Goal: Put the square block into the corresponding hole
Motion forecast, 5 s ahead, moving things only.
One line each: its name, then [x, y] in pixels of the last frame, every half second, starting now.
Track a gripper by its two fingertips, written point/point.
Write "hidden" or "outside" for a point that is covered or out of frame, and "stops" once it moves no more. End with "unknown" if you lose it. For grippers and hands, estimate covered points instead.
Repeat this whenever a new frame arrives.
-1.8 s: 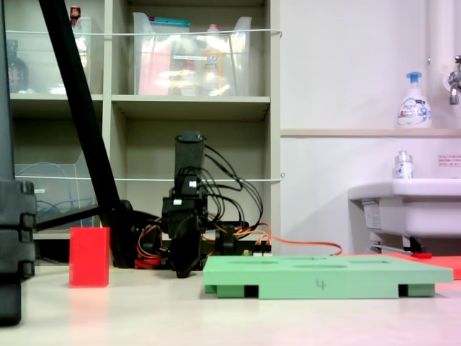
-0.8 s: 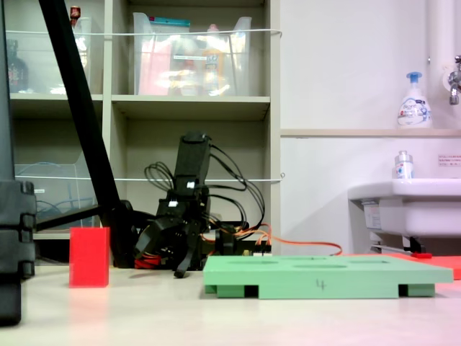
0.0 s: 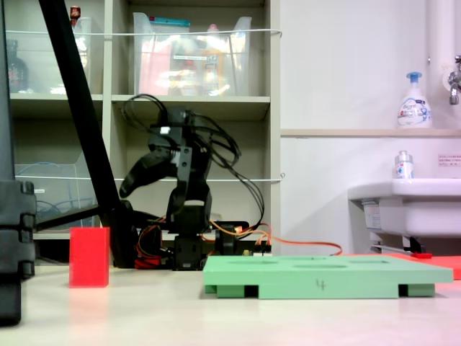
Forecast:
red square block: [89, 257] [89, 257] [89, 257] [89, 257] [89, 257] [89, 257] [89, 257] [89, 257] [90, 256] [79, 254] [79, 243]
gripper: [161, 229]/[180, 215] [157, 220]/[158, 213] [146, 219]/[141, 211] [141, 223]/[133, 218] [140, 230]/[132, 229] [137, 235]/[130, 235] [137, 242]/[130, 246] [135, 247]/[127, 252] [132, 253]/[125, 258] [125, 255]/[117, 259] [123, 256]/[114, 260]

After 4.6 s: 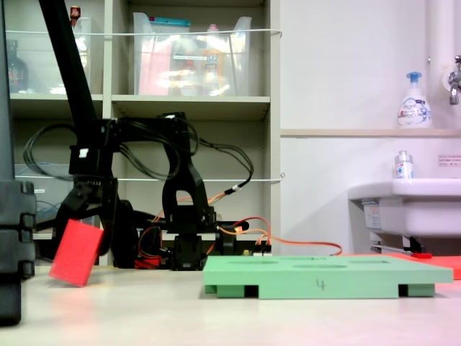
red square block: [76, 253] [80, 240] [84, 228] [87, 215] [138, 177] [197, 141] [261, 146] [300, 174] [327, 182] [341, 177] [357, 206]
gripper: [124, 256]/[115, 260] [123, 256]/[114, 260] [123, 250]/[114, 252] [130, 223]/[126, 219] [155, 198]/[170, 188] [193, 173]/[221, 158] [240, 173]/[274, 159] [266, 195]/[303, 187] [290, 201]/[326, 195] [307, 199]/[343, 191] [324, 221]/[358, 215]

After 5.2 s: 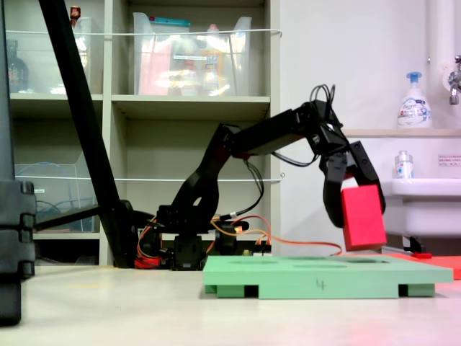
red square block: [364, 218] [366, 229] [368, 234] [369, 235] [370, 238] [370, 240] [368, 241] [367, 243] [367, 252] stops
gripper: [324, 231]/[359, 225] [327, 246]/[362, 241] [331, 252]/[365, 248] [335, 254]/[368, 250] [334, 255]/[366, 251] [332, 254]/[364, 251] [324, 254]/[359, 251] [319, 259]/[354, 256] [314, 272]/[351, 269] [302, 274]/[352, 269] [274, 231]/[355, 216]

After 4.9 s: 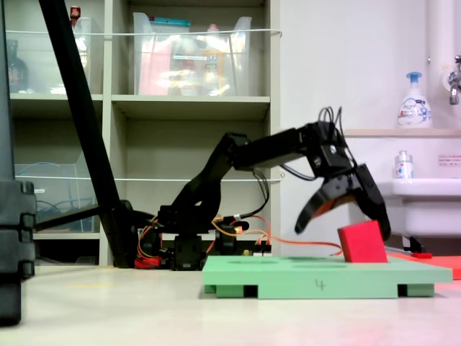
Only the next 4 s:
gripper: [277, 248]/[358, 238] [223, 173]/[300, 144] [193, 136]/[238, 84] [179, 201]/[184, 163] [187, 298]/[188, 268] [189, 306]/[190, 283] stops

